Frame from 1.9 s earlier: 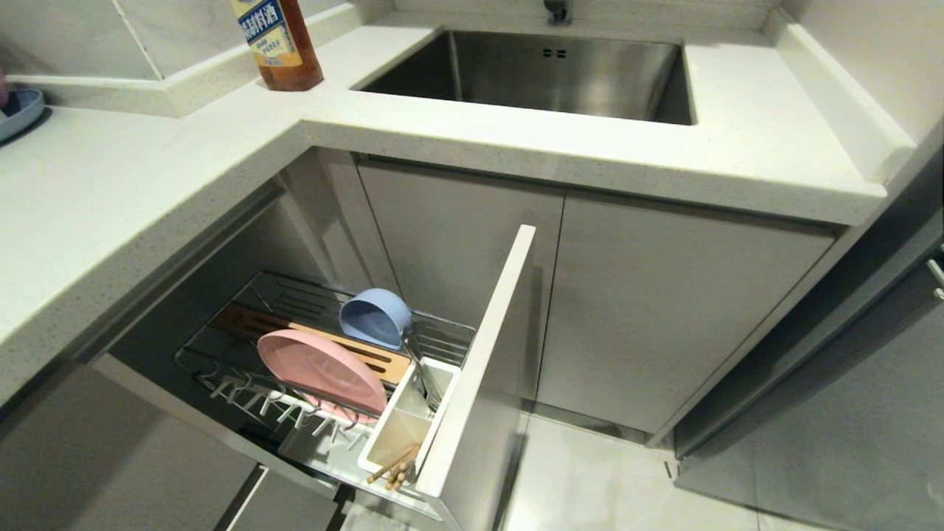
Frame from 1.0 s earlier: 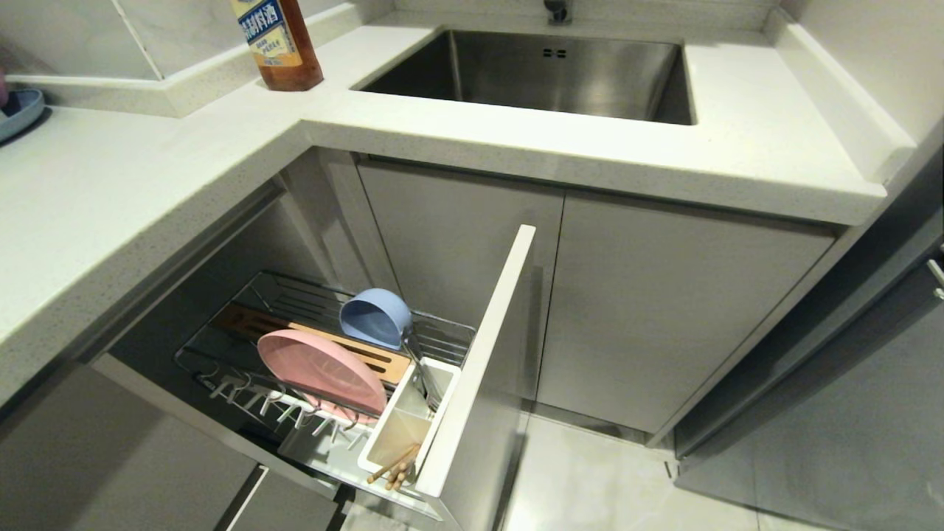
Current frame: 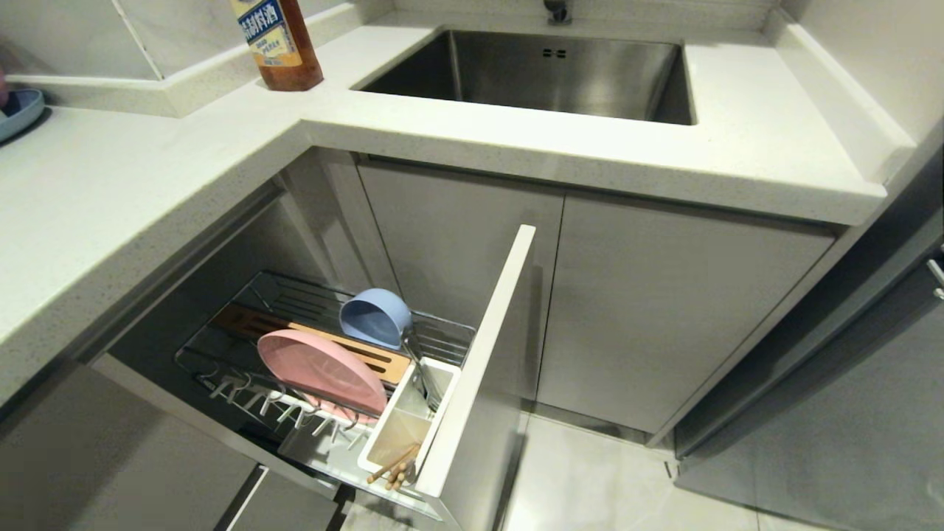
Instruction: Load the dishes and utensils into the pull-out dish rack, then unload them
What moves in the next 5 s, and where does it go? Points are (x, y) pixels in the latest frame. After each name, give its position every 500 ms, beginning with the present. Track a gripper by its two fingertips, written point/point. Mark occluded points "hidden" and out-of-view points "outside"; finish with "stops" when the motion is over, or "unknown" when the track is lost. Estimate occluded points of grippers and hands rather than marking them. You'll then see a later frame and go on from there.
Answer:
robot's left gripper: outside outside outside outside (115, 160)/(116, 159) (216, 279)/(218, 277) (291, 314)/(293, 313) (311, 340)/(329, 331) (283, 358)/(344, 324) (278, 367)/(349, 326) (280, 374)/(352, 330)

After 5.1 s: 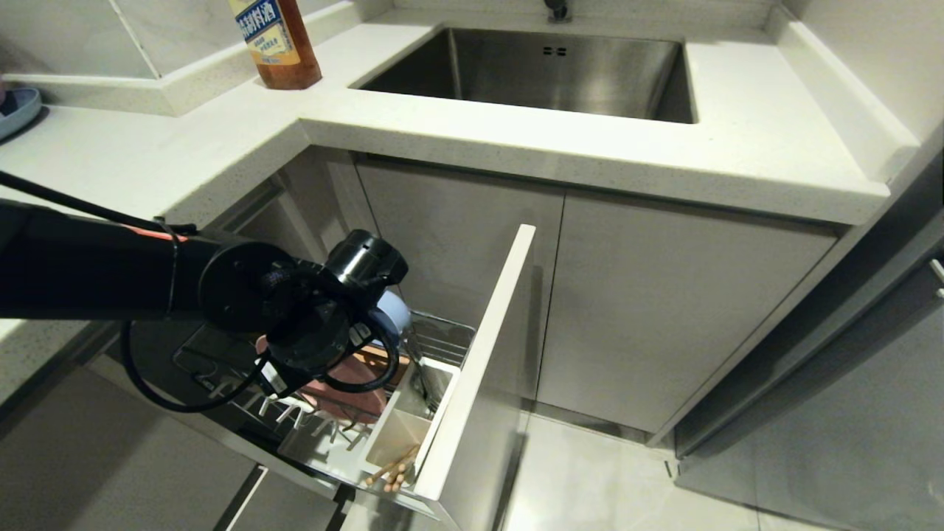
pink plate: (322, 378) (322, 378) (313, 376) (309, 368) (298, 354) (275, 338) (281, 322) (249, 241) (152, 154) (43, 142) hidden
robot's left gripper: (278, 375)/(352, 331) (293, 369)/(338, 341) (309, 357)/(323, 349) (305, 347)/(320, 338) (297, 331)/(312, 322) (298, 311)/(306, 306) (317, 300)/(325, 296) (281, 244)/(291, 241) (174, 130)/(186, 128) (18, 124)/(32, 125) outside

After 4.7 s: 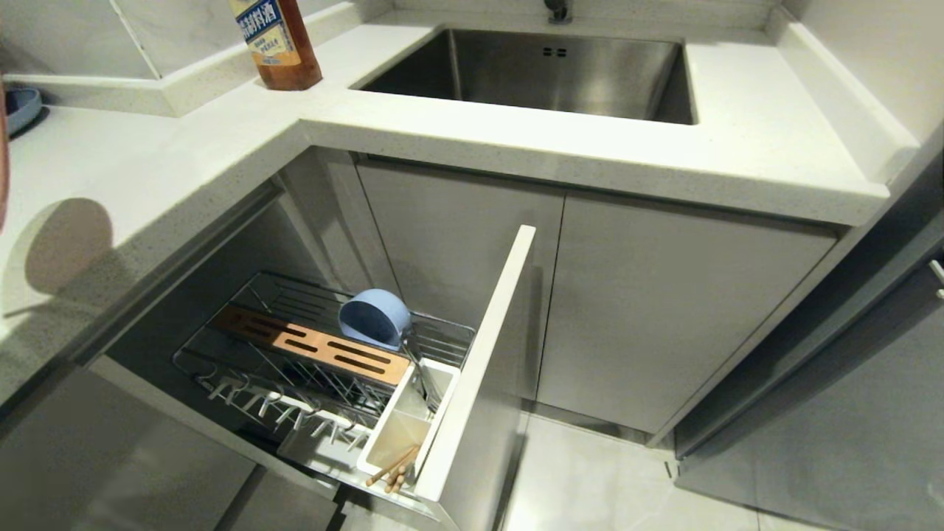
pink plate: (2, 155) hidden hidden hidden (8, 203) (18, 222) (18, 232) stops
robot's left gripper: outside outside outside outside outside outside/(21, 258) outside/(83, 220) outside/(110, 148) (84, 278)/(195, 205) (188, 319)/(247, 276) (281, 315)/(283, 313)

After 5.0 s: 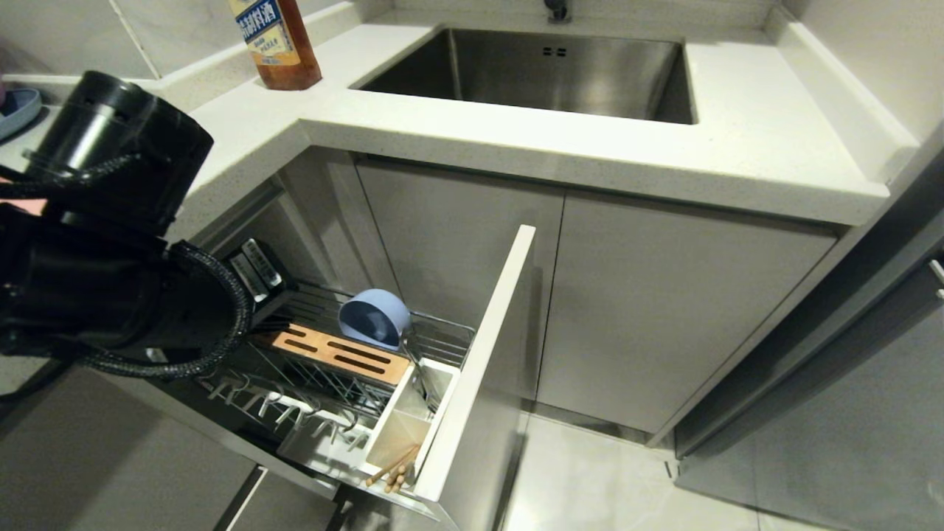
blue bowl: (375, 319) (375, 319) (375, 319) (375, 319) (374, 319) (372, 319) (370, 320) (365, 318) (355, 312) (344, 306) (341, 305)
robot's left gripper: (281, 315)/(283, 313) (324, 313)/(325, 312) (343, 325)/(344, 324) (336, 331)/(364, 311) (341, 321)/(389, 288) (346, 326)/(400, 289) (346, 326)/(401, 288) (357, 319)/(390, 297) (372, 309)/(373, 308) (363, 296)/(364, 295) (355, 283)/(356, 282)

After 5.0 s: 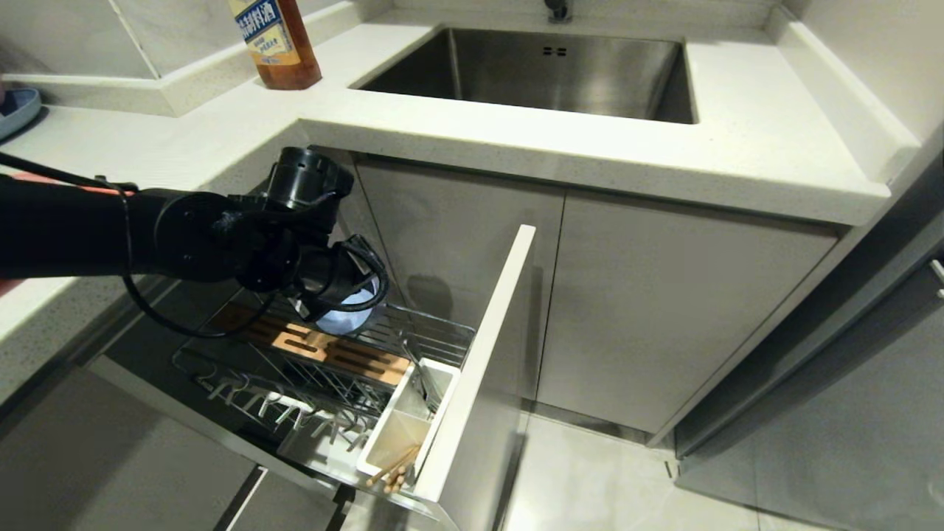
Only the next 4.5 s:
robot's left gripper: (355, 283)/(356, 282) (346, 285)/(356, 278) (329, 297)/(371, 270) (339, 307)/(390, 276) (339, 311)/(395, 279) (338, 309)/(395, 278) (354, 300)/(380, 286) (366, 291)/(367, 290) (363, 276)/(364, 276) (363, 265)/(364, 264)

